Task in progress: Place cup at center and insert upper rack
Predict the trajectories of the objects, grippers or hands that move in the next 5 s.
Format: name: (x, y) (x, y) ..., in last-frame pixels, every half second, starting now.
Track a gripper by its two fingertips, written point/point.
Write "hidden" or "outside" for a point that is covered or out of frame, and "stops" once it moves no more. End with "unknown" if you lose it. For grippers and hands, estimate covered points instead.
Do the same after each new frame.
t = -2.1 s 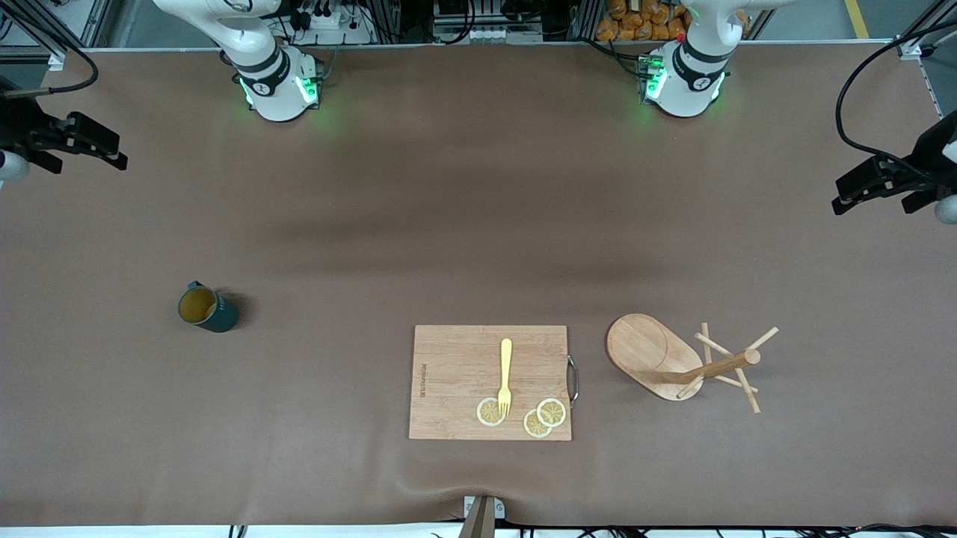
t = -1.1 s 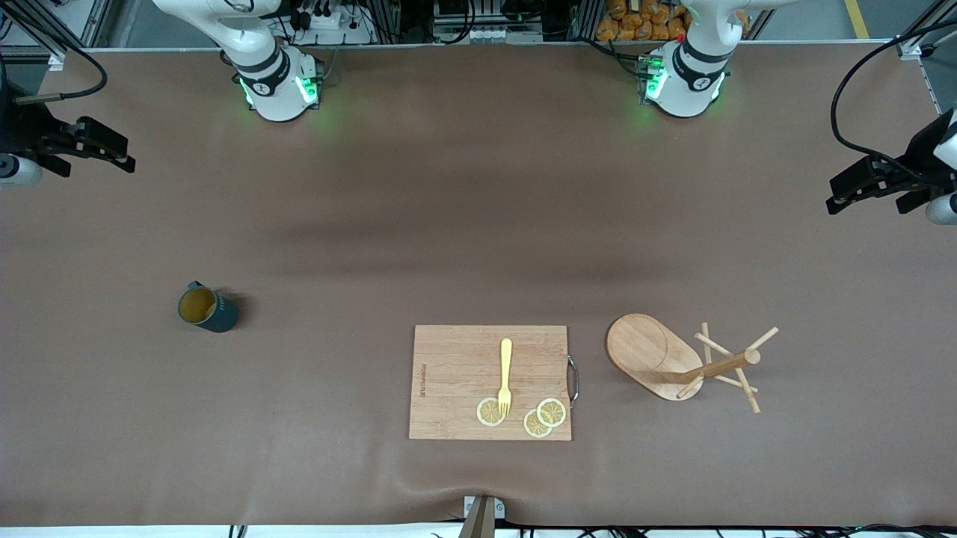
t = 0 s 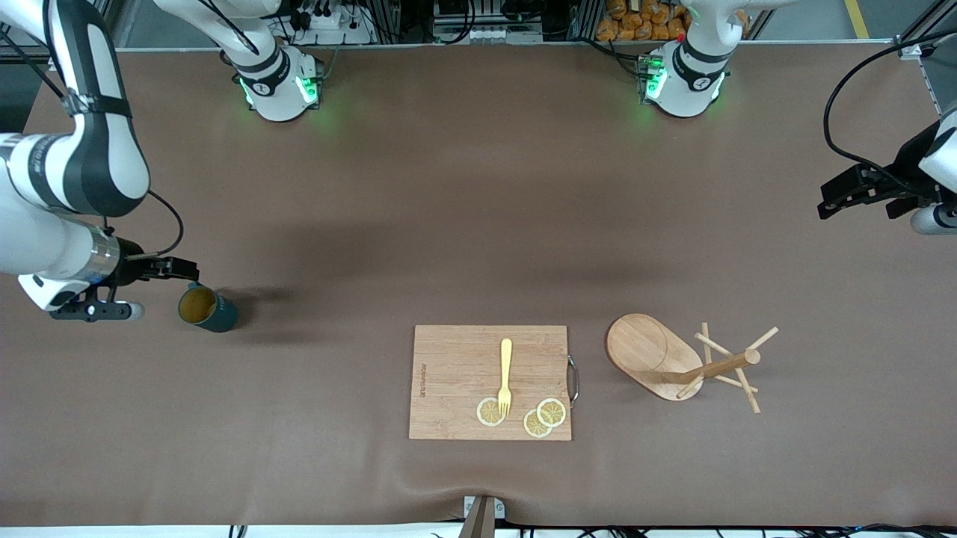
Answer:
dark teal mug: (208, 308) (208, 308) (208, 308) (208, 308) (208, 308) (208, 309) (207, 315) (220, 322) (277, 313) (356, 284) hidden
robot's right gripper: (149, 276)/(194, 276) (163, 298)/(207, 298) (182, 307)/(223, 307) (190, 308)/(230, 308) (194, 310)/(234, 310) (210, 311)/(228, 310) (217, 311)/(219, 311) (221, 321)/(223, 321) (281, 307)/(283, 307) (372, 269)/(374, 268) (431, 232)/(433, 232)

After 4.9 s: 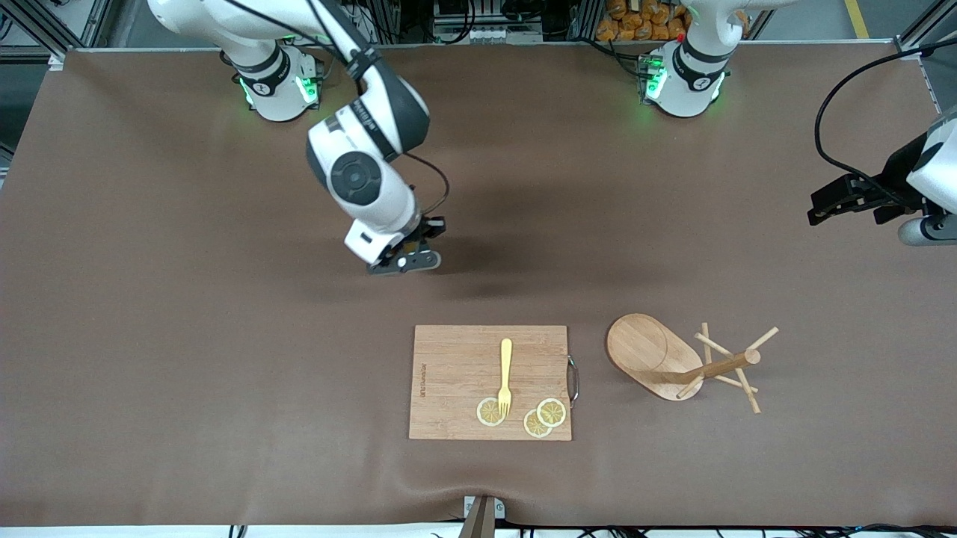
robot's left gripper: (812, 221)/(873, 219) (813, 221)/(874, 219) (815, 222)/(875, 219) (816, 222)/(876, 220) (816, 222)/(877, 220) (816, 222)/(877, 219) (816, 221)/(877, 218) (803, 208)/(864, 205) (774, 192)/(835, 185) (733, 188)/(791, 175) (643, 165)/(700, 146)
robot's right gripper: (422, 238)/(424, 238) (466, 213)/(468, 213) (496, 200)/(498, 200) (506, 194)/(508, 194) (509, 199)/(511, 199) (506, 202)/(516, 202) (496, 203)/(528, 203) (492, 203)/(533, 203) (422, 201)/(472, 202) (246, 215)/(304, 213) (107, 226)/(170, 223)

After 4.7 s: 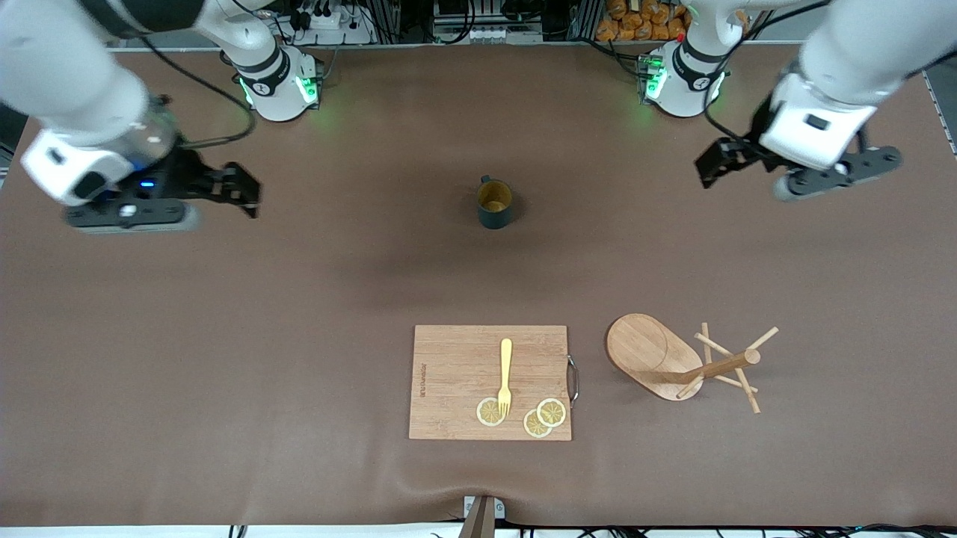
robot's left gripper: (707, 184)/(764, 168) (608, 149)/(664, 129) (527, 138)/(578, 118) (513, 126)/(559, 104) (496, 120)/(538, 95) (479, 133)/(512, 105) (466, 149)/(497, 125) (468, 161)/(496, 142) (466, 175)/(492, 160) (475, 183)/(499, 170) (475, 191)/(499, 180)
robot's right gripper: (192, 216)/(253, 213) (76, 228)/(138, 227) (42, 223)/(103, 223) (51, 216)/(110, 217) (49, 214)/(107, 216) (55, 215)/(112, 216) (60, 212)/(117, 213) (47, 207)/(106, 208) stops

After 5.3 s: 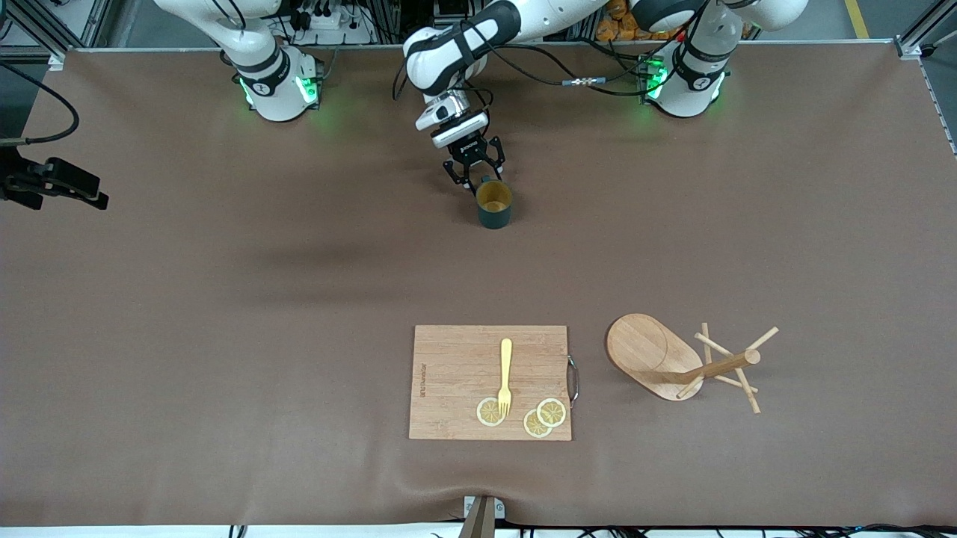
dark teal mug: (495, 203) (494, 204) (493, 207) (487, 207) (475, 207) (476, 213) (487, 225) (503, 241) (530, 257) (553, 260) (594, 276)
robot's left gripper: (477, 195)/(501, 183) (479, 196)/(499, 187) (483, 195)/(493, 191) (481, 196)/(488, 193) (465, 194)/(472, 190) (454, 195)/(461, 190) (455, 206)/(461, 199) (485, 228)/(489, 219) (519, 245)/(521, 234) (548, 250)/(550, 238) (603, 269)/(605, 256)
robot's right gripper: (43, 204)/(104, 204) (44, 204)/(105, 203) (45, 204)/(106, 203) (45, 204)/(105, 203) (44, 204)/(105, 203) (45, 204)/(106, 203) (46, 204)/(107, 203) (51, 202)/(111, 201) (66, 204)/(126, 202) stops

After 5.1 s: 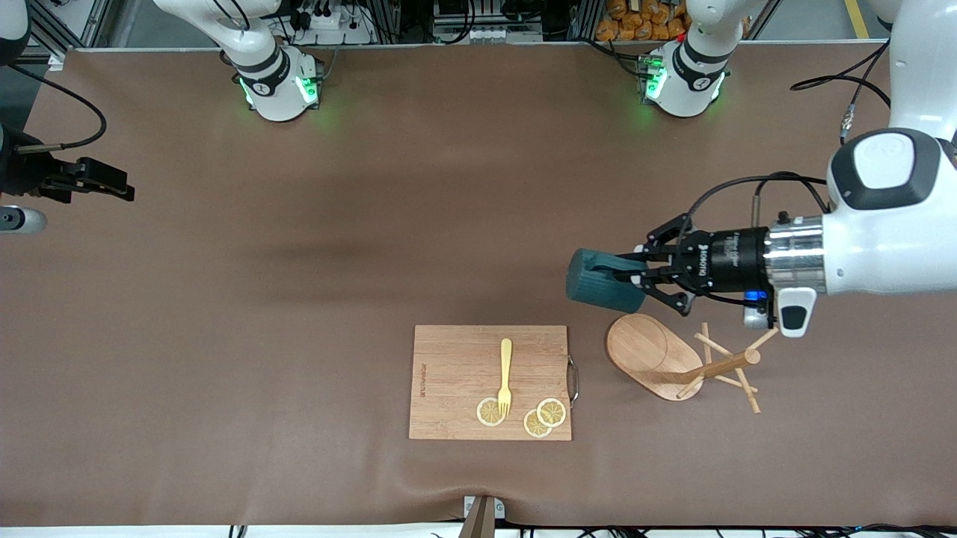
dark teal mug: (606, 281) (646, 292) (662, 294) (670, 301) (675, 310) (678, 316) (681, 319) (683, 321) (686, 324) (692, 328) (697, 332)
robot's left gripper: (614, 274)/(616, 261) (664, 288)/(665, 275) (680, 292)/(681, 279) (688, 297)/(689, 285) (695, 307)/(696, 296) (698, 312)/(698, 301) (701, 316)/(701, 305) (702, 317)/(702, 306) (708, 319)/(708, 308) (716, 325)/(716, 314) (720, 329)/(719, 318)

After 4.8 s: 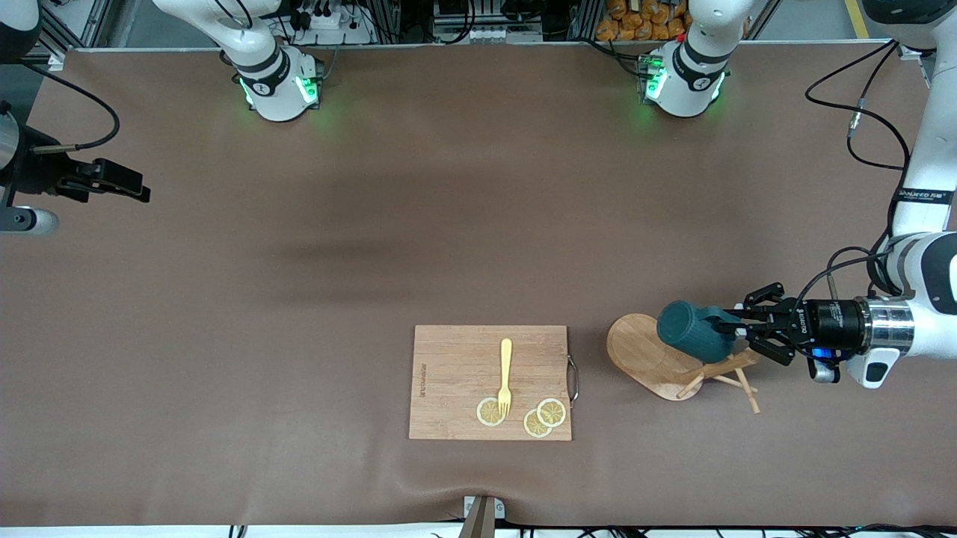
robot's left gripper: (720, 327)/(719, 316) (721, 330)/(719, 319) (723, 331)/(721, 320) (723, 332)/(721, 321) (723, 335)/(721, 320) (727, 343)/(723, 313) (739, 354)/(731, 306) (753, 345)/(744, 295) (781, 322)/(771, 272) (788, 285)/(785, 239) (767, 256)/(781, 216)

